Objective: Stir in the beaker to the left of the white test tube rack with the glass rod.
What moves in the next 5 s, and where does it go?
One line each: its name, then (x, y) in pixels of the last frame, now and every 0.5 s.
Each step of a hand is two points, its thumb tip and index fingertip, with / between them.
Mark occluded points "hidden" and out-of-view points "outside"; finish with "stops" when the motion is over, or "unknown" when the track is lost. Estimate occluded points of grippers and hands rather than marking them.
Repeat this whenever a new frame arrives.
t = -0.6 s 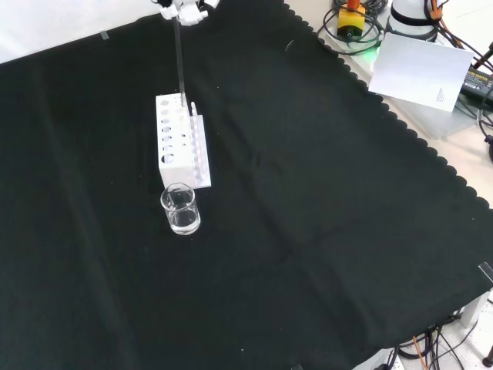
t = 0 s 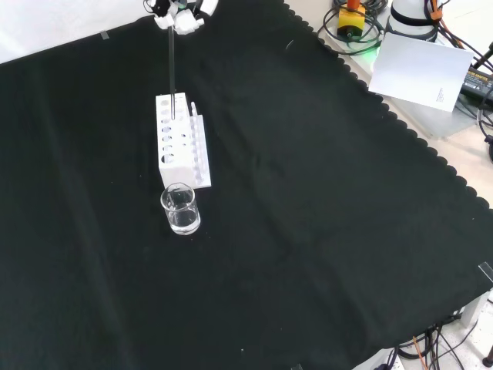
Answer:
glass stirring rod: (172, 68) (170, 72) (169, 76) (168, 94) (180, 123) (175, 135) (168, 148) (169, 159) (174, 167) (179, 174) (183, 184)
five-fingered robot hand: (178, 26)/(166, 23) (176, 28)/(164, 25) (175, 30)/(163, 28) (174, 47)/(161, 47) (186, 76)/(174, 77) (179, 88)/(168, 91) (170, 101)/(158, 105) (169, 117)/(157, 121) (174, 127)/(162, 132) (178, 136)/(166, 140) (184, 148)/(172, 154)

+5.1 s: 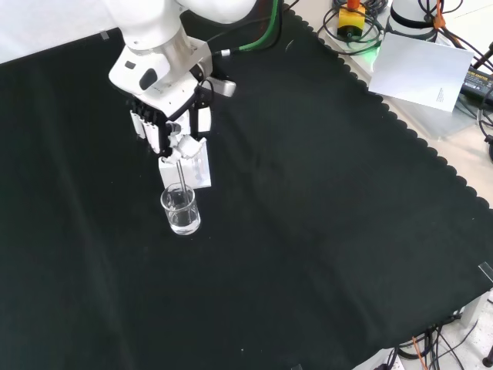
glass stirring rod: (183, 186) (179, 180) (176, 174) (172, 178) (163, 178) (170, 168) (179, 178) (174, 173) (169, 168) (183, 178) (187, 187)
five-fingered robot hand: (185, 150)/(173, 156) (181, 143)/(169, 149) (177, 136)/(166, 142) (174, 142)/(163, 147) (163, 141)/(151, 147) (169, 130)/(157, 135) (179, 141)/(168, 146) (174, 135)/(163, 140) (169, 129)/(158, 134) (185, 141)/(174, 147) (197, 150)/(187, 157)

